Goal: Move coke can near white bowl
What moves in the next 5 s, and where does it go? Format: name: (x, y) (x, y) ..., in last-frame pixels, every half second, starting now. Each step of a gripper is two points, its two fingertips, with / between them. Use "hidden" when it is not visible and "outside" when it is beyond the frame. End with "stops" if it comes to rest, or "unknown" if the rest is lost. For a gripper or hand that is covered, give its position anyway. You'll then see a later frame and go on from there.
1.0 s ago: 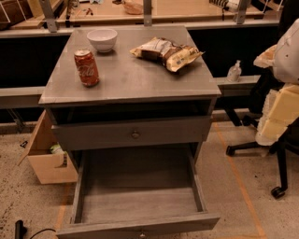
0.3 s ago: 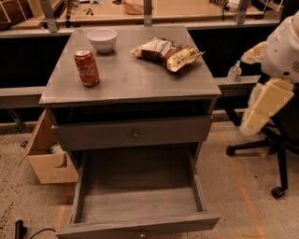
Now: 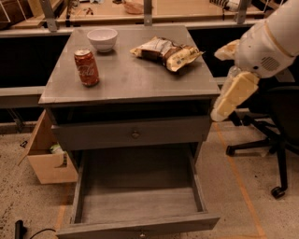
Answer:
red coke can: (86, 68) (86, 68) (86, 68) (86, 68) (86, 68) (86, 68) (86, 68) (86, 67) (85, 63) (86, 62) (94, 54)
robot gripper: (216, 118)/(216, 55) (174, 108)/(185, 60) (144, 90)/(164, 50) (140, 88)/(162, 50) (127, 86)/(155, 49) (111, 82)/(137, 48) (97, 80)/(122, 49) (88, 77)/(108, 53) (82, 73)/(92, 59) (84, 72)/(93, 57) (92, 64)/(102, 51)

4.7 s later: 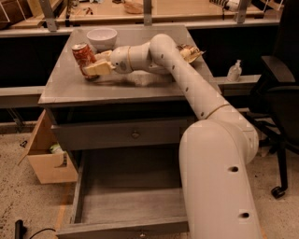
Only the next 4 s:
red coke can: (86, 61) (98, 51) (111, 41) (117, 41) (120, 41) (111, 48) (109, 50) stops
white bowl: (102, 40) (102, 40) (102, 40) (102, 40) (100, 39) (98, 38) stops
robot gripper: (85, 71)/(94, 57) (96, 60)/(105, 49) (107, 50)/(117, 40) (113, 49)/(122, 39) (116, 47)/(126, 38) (110, 51)/(137, 32) (109, 49)/(142, 27) (117, 42)/(150, 20) (137, 32)/(171, 11)

